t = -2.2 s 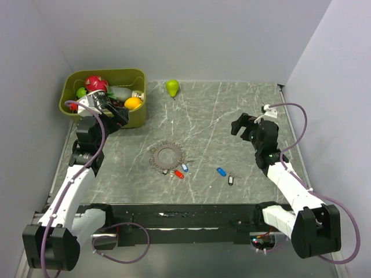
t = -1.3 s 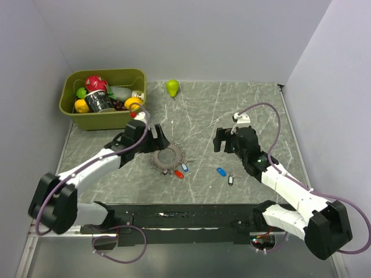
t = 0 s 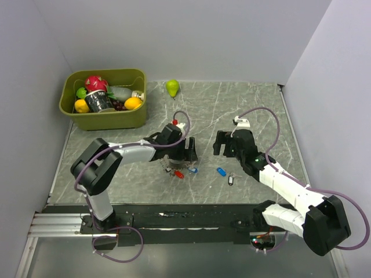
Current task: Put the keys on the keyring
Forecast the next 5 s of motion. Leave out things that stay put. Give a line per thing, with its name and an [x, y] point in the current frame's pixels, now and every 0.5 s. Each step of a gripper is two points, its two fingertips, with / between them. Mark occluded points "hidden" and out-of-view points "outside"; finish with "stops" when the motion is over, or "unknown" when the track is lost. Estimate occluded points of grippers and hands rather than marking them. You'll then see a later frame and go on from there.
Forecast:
robot's left gripper: [182, 157]/[197, 159] [155, 141]/[169, 138] [141, 157]/[152, 150] [146, 158]/[154, 152] [154, 155]/[160, 152] [160, 153]/[162, 152] [159, 153]/[162, 152] [154, 153]/[161, 151] [151, 148]/[160, 147] [154, 146]/[163, 147] [158, 148]/[165, 149]
robot's right gripper: [214, 145]/[232, 145] [204, 144]/[220, 142] [184, 141]/[198, 137] [171, 144]/[180, 139] [165, 148]/[170, 145] [165, 151]/[169, 149] [164, 151]/[168, 149] [164, 150]/[168, 148] [165, 151]/[171, 149] [174, 146]/[180, 145] [176, 144]/[182, 143]

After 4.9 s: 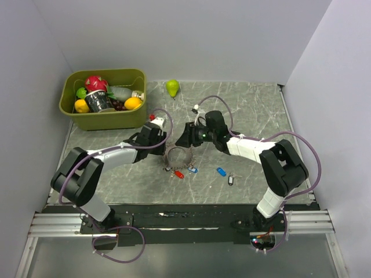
large metal keyring with tags: [177, 156] [177, 156] [177, 154] [177, 150] [176, 147] [177, 147] [182, 154] [183, 158] stops
robot's left gripper: [158, 147]/[165, 149] [160, 150]/[164, 151] [160, 151]/[163, 151] [162, 148]/[162, 148] [163, 142]/[163, 142] [170, 135]/[170, 135] [177, 143]/[177, 143] [182, 148]/[182, 148] stops
robot's right gripper: [176, 144]/[182, 142] [178, 146]/[184, 144] [178, 146]/[184, 144] [178, 147]/[184, 146] [179, 145]/[185, 143] [180, 142]/[186, 139] [184, 142]/[189, 136] [187, 147]/[188, 138] [185, 154]/[186, 141] [184, 150]/[185, 144] [184, 148]/[184, 148]

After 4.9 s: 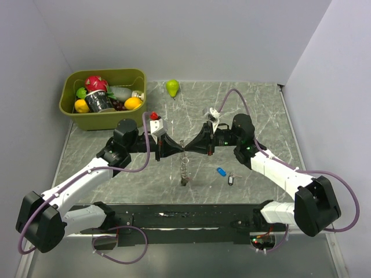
large metal keyring with tags: [184, 160] [185, 158] [180, 154] [187, 156] [187, 155] [184, 153] [186, 155] [187, 153] [184, 152] [180, 150] [180, 160]
robot's left gripper: [184, 150]/[184, 150] [182, 143]/[184, 147] [171, 132]/[173, 140] [175, 136]/[174, 144] [182, 141]/[181, 147] [184, 140]/[183, 144] [186, 142]/[186, 143] [187, 141]/[187, 141] [184, 143]/[184, 143] [182, 143]/[182, 143] [181, 154]/[181, 154]
robot's right gripper: [184, 148]/[184, 148] [184, 145]/[184, 145] [185, 144]/[185, 144] [187, 141]/[187, 141] [188, 141]/[188, 141] [187, 141]/[187, 141] [187, 141]/[187, 141] [188, 141]/[188, 141] [191, 146]/[193, 131] [195, 149]/[201, 135] [198, 153]/[208, 143]

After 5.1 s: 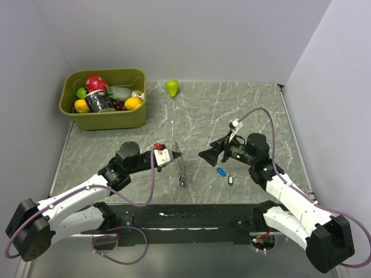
key with blue tag: [221, 171] [221, 171] [221, 171] [221, 171] [221, 171] [221, 171] [219, 171] [214, 165] [207, 165] [205, 171] [205, 172]
robot's right gripper: [199, 153]/[210, 144] [212, 154]/[227, 154] [220, 164]/[230, 166] [222, 168]/[228, 170] [223, 170]/[227, 171] [223, 172]/[227, 173] [225, 173]/[225, 173] [220, 164]/[220, 164] [212, 160]/[212, 160] [210, 171]/[210, 171] [208, 170]/[212, 169]

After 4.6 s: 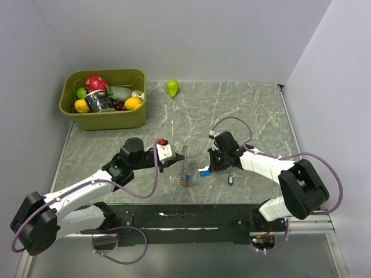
robot's right gripper: [210, 170]/[210, 170] [207, 169]/[212, 169] [208, 170]/[211, 169] [210, 170]/[210, 170] [206, 163]/[206, 163] [206, 169]/[206, 169] [203, 169]/[207, 168] [202, 168]/[207, 166] [202, 169]/[206, 168] [205, 168]/[205, 168] [205, 160]/[205, 160]

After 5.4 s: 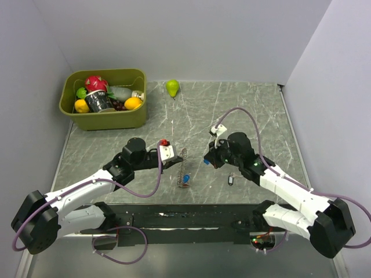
key with blue tag: [206, 161] [202, 161] [198, 162] [196, 164] [193, 164] [191, 163] [189, 163] stops
robot's right gripper: [204, 157]/[204, 157] [203, 155]/[203, 155] [198, 157]/[198, 157] [195, 159]/[195, 159] [194, 160]/[194, 160] [190, 158]/[190, 158] [189, 159]/[189, 159] [189, 158]/[189, 158] [189, 156]/[189, 156] [189, 157]/[189, 157] [187, 162]/[192, 151]

